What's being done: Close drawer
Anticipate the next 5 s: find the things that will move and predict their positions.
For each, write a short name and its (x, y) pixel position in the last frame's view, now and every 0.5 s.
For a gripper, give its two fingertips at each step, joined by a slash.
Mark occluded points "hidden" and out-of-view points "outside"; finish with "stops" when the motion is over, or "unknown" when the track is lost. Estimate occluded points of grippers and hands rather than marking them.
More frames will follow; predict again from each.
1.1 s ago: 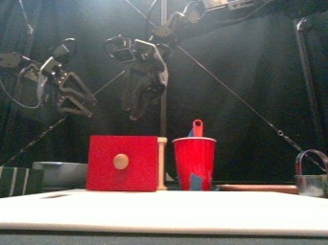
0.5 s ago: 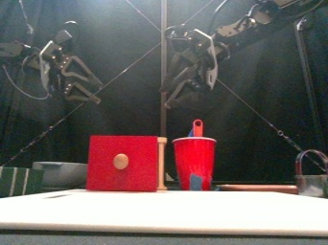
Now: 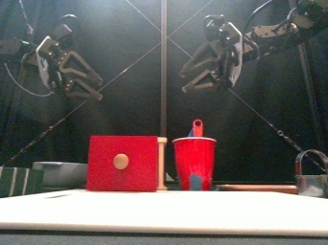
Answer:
left gripper: (101, 83)/(101, 98) (114, 77)/(109, 92) (128, 111)/(121, 117) (133, 136)/(129, 137) (135, 151)/(131, 151) stops
right gripper: (182, 75)/(184, 91) (177, 92)/(179, 104) (162, 97)/(164, 107) (142, 118)/(145, 122) (113, 143)/(117, 147) (106, 162)/(110, 165) (115, 168)/(118, 171) (107, 170)/(110, 173) (99, 170)/(101, 173) (91, 170)/(94, 173) (86, 163)/(89, 166)

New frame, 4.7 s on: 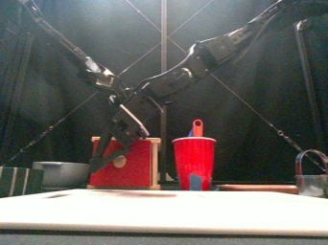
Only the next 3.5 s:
red drawer with wooden knob: (122, 163) (120, 163) (120, 163) (120, 163) (127, 163) stops
right gripper: (89, 170)/(91, 173) (84, 158)/(87, 161) (91, 164)/(93, 166) (97, 170)/(100, 172) (103, 170)/(106, 173) (115, 166)/(119, 168) (117, 168)/(122, 170) (117, 171)/(121, 173)

